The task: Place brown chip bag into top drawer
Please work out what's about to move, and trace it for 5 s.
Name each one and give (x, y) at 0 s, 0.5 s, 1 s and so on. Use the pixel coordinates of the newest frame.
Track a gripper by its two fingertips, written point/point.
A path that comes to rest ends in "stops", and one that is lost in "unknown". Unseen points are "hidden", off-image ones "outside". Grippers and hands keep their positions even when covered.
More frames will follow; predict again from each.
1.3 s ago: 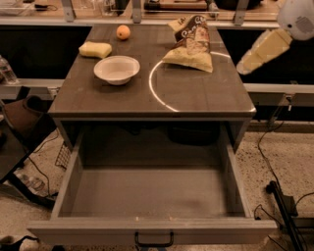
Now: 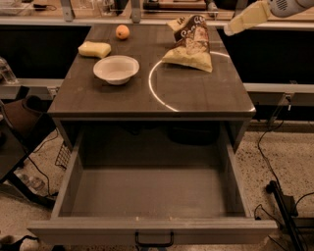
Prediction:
robot gripper with yellow fingers: (227, 31)/(244, 17) (212, 32)/(226, 20) (198, 33)/(209, 24) (186, 37)/(198, 26) (177, 40)/(190, 28) (172, 43)/(186, 32) (172, 44)/(184, 34) (173, 44)/(182, 36) (173, 44)/(181, 38) stops

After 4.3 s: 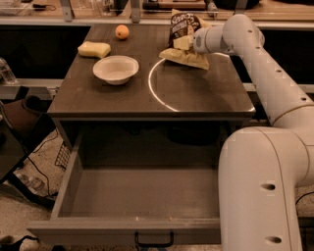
brown chip bag: (186, 40) (186, 40) (186, 40) (187, 39) (188, 37) (193, 31) (207, 18) (235, 5) (251, 2) (262, 3) (272, 5)
robot gripper with yellow fingers: (174, 44)/(180, 39) (174, 44)/(180, 39) (174, 44)/(180, 39) (174, 43)/(180, 38) (176, 41)/(181, 36) (182, 35)/(187, 30) (198, 21)/(203, 16) (224, 9)/(229, 4) (239, 5)/(244, 0) (249, 6)/(254, 0) (259, 6)/(263, 0)

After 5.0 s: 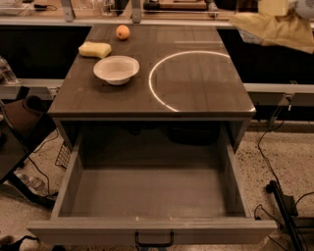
brown chip bag: (272, 5) (264, 48) (271, 86) (279, 108) (275, 107) (249, 139) (220, 163) (204, 167) (195, 168) (195, 168) (196, 174)
robot gripper with yellow fingers: (259, 6)/(263, 0) (252, 51)/(258, 44) (264, 95)/(270, 85) (277, 123)/(282, 111) (271, 120)/(277, 108) (244, 150)/(252, 137) (217, 174)/(225, 160) (200, 176)/(209, 163) (191, 177)/(200, 164) (191, 177)/(200, 163) (188, 180)/(201, 158)

